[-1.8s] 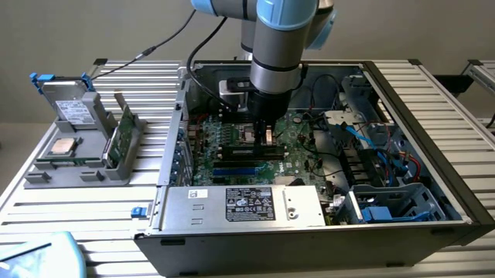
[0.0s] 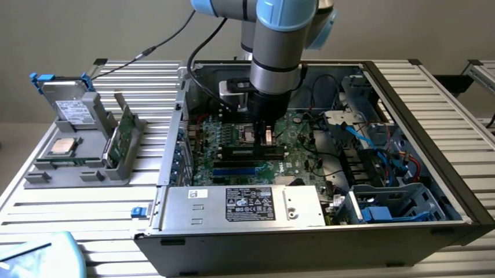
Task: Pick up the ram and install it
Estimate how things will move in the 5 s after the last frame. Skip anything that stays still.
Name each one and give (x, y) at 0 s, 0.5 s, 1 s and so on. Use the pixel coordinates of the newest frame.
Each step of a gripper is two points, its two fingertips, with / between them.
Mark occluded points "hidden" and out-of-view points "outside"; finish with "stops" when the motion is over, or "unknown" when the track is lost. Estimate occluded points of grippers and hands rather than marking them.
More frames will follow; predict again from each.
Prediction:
gripper: (258, 150)/(258, 151) (258, 150)/(258, 152) (257, 151)/(258, 152) (257, 151)/(258, 152) (257, 149)/(258, 154) (256, 145)/(259, 157) (255, 141)/(258, 155) (254, 138)/(257, 152) (254, 137)/(257, 150) (255, 141)/(256, 147) (256, 144)/(256, 144)

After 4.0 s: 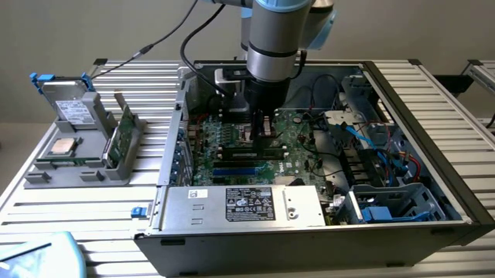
gripper: (254, 137)/(257, 150) (255, 141)/(256, 147) (256, 144)/(256, 144) (256, 144)/(256, 144) (256, 144)/(256, 144) (256, 144)/(256, 144) (262, 143)/(263, 144) (270, 143)/(270, 143) stops

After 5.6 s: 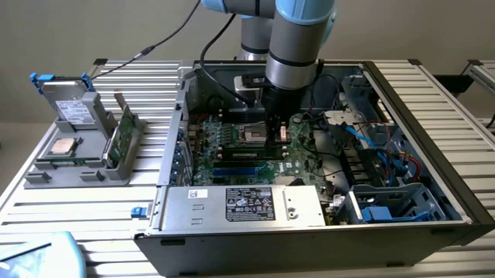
gripper: (269, 148)/(270, 148) (269, 148)/(269, 148) (270, 144)/(270, 145) (268, 144)/(268, 144) (263, 144)/(263, 144) (257, 144)/(257, 144) (252, 144)/(252, 144) stops

